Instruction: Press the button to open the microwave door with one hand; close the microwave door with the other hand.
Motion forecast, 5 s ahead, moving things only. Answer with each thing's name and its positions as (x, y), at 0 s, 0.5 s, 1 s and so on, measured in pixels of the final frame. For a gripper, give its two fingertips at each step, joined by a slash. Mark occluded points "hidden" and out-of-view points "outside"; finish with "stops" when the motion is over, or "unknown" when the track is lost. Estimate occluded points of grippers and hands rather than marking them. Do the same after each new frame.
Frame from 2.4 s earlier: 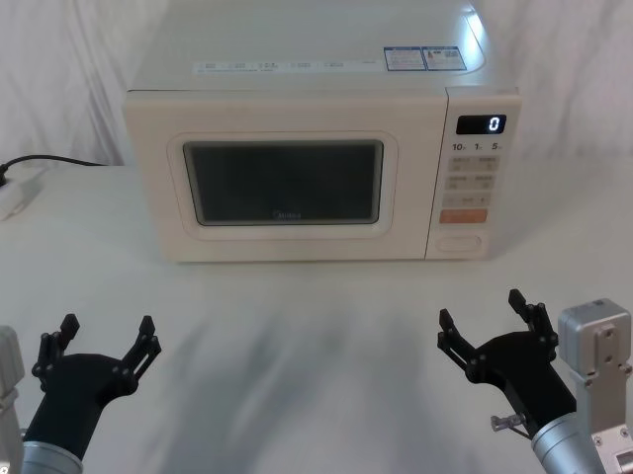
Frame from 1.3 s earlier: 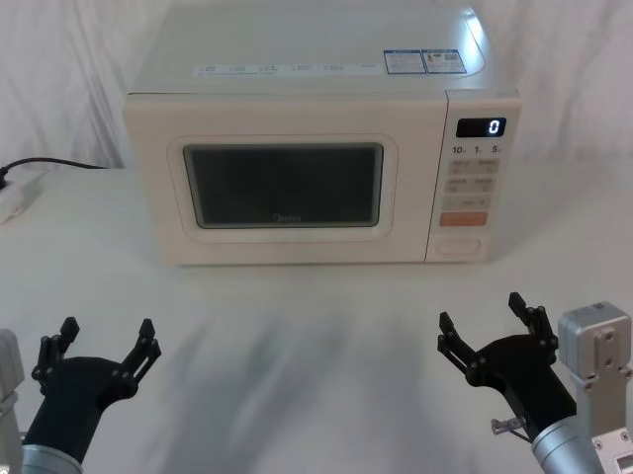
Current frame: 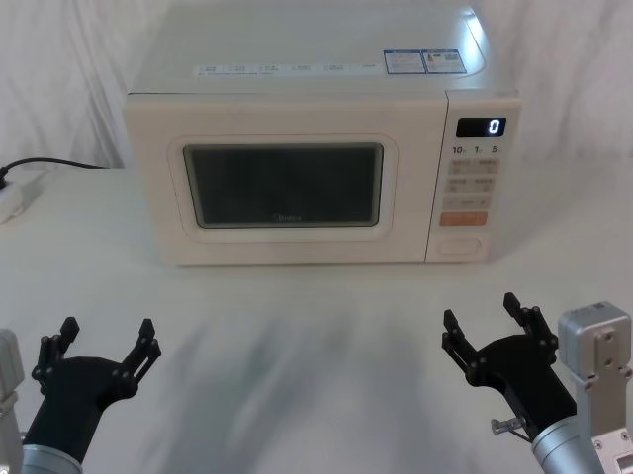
right gripper: (448, 313)/(509, 295) (464, 310)/(496, 301) (475, 308)/(487, 305) (478, 304)/(486, 302) (480, 293)/(488, 290) (481, 280)/(490, 278) (469, 271)/(478, 269) (462, 265)/(470, 264) (451, 258)/(459, 257) (451, 253)/(459, 252) (454, 248)/(461, 247)

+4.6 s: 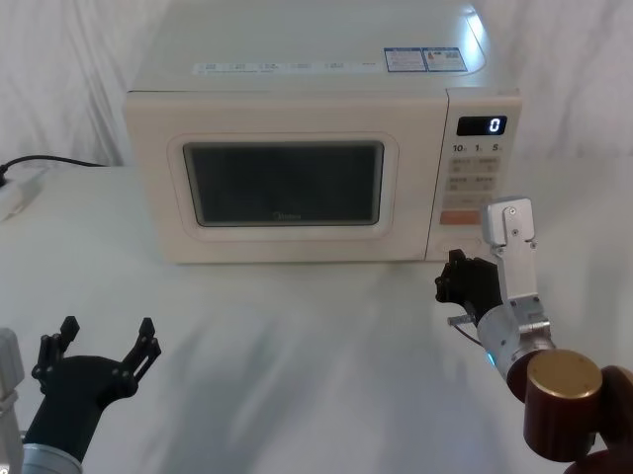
microwave door: (289, 178) (289, 178) (289, 178) (289, 178) (289, 178) (289, 180) (291, 193) (266, 233) (221, 275) (202, 287) (201, 289)
right gripper: (452, 252)/(460, 251) (454, 247)/(461, 246) (456, 244)/(463, 243) (458, 242)/(465, 241) (457, 241)/(463, 240) (454, 239)/(461, 238) (451, 237)/(457, 237) (451, 236)/(458, 235) (455, 237)/(462, 236) (472, 244)/(481, 242) (497, 255)/(507, 253)

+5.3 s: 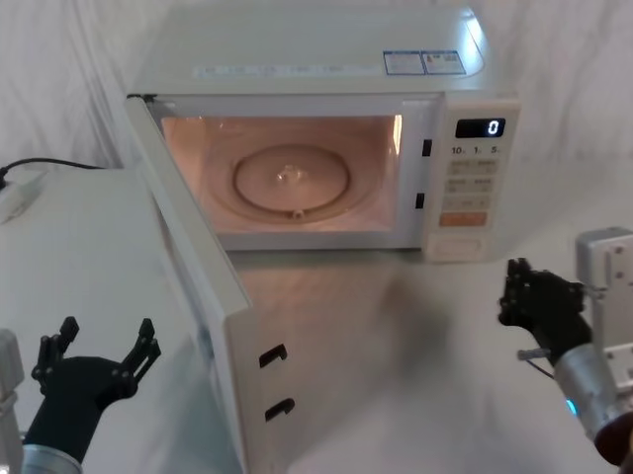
left gripper: (71, 320)/(147, 322) (71, 320)/(147, 322) (71, 320)/(147, 322) (71, 319)/(147, 321) (71, 319)/(147, 321) (71, 319)/(147, 321) (71, 319)/(147, 321) (71, 319)/(147, 321) (71, 319)/(147, 321) (75, 319)/(143, 321) (89, 319)/(129, 320)
right gripper: (511, 262)/(522, 260) (527, 274)/(566, 269) (515, 278)/(583, 271) stops

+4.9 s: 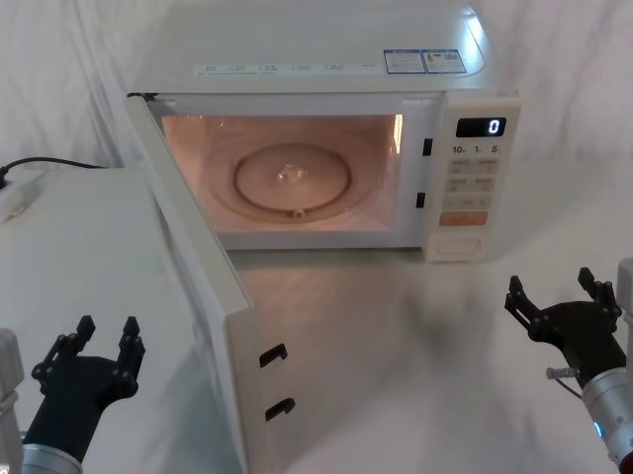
microwave door: (201, 289) (201, 289) (201, 289) (201, 289) (201, 289) (201, 289) (212, 283) (235, 269) (264, 245) (285, 220) (292, 204)
left gripper: (87, 318)/(132, 320) (97, 321)/(119, 322) (102, 321)/(111, 322) (95, 304)/(104, 305) (98, 272)/(108, 275) (134, 250)/(145, 255) (169, 232)/(180, 238) (200, 210)/(211, 215) (230, 180)/(241, 184) (259, 156)/(268, 159) (269, 137)/(278, 139)

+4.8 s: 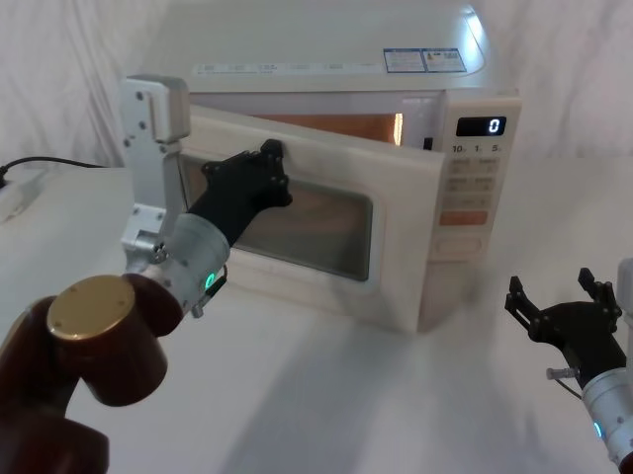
microwave door: (292, 208) (293, 198) (293, 192) (292, 187) (291, 182) (290, 181) (289, 179) (287, 176) (286, 173) (287, 175) (287, 179)
left gripper: (269, 141)/(278, 143) (270, 130)/(279, 132) (271, 127)/(280, 128) (273, 125)/(281, 127) (274, 124)/(283, 125) (275, 123)/(284, 124) (275, 121)/(284, 123) (272, 118)/(281, 119) (268, 118)/(277, 119) (252, 129)/(264, 131) (195, 157)/(226, 164)

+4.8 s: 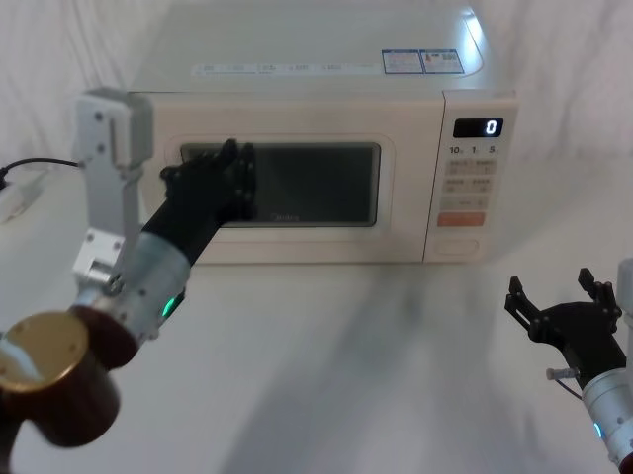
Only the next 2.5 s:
left gripper: (231, 141)/(248, 145) (141, 180)/(193, 193) (69, 224)/(147, 236) (47, 261)/(124, 268) (29, 290)/(106, 293) (30, 287)/(107, 290)

